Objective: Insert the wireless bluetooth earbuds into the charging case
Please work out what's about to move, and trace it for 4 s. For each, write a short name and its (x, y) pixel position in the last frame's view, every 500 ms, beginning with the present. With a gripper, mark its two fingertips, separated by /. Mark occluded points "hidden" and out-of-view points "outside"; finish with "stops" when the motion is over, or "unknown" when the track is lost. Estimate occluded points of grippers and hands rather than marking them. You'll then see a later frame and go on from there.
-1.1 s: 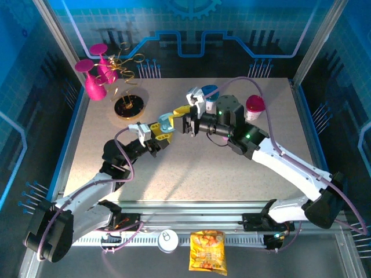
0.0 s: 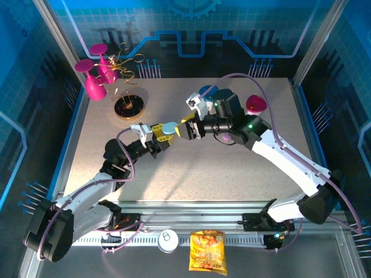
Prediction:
light blue earbud charging case: (170, 128) (169, 127) (168, 127) (171, 128) (188, 133) (197, 139) (205, 147) (208, 149) (209, 149)
robot's left gripper: (169, 127)/(173, 134) (168, 126)/(172, 132) (168, 126)/(172, 133) (165, 123)/(174, 137) (164, 127)/(176, 145) (178, 146)/(186, 164) (178, 144)/(188, 162) (150, 128)/(168, 139) (131, 134)/(150, 139)
robot's right gripper: (177, 129)/(183, 123) (174, 128)/(181, 128) (169, 125)/(171, 127) (170, 126)/(171, 127) (189, 127)/(191, 128) (204, 146)/(207, 147) (204, 146)/(214, 146) (220, 131)/(240, 129) (247, 126)/(268, 126)

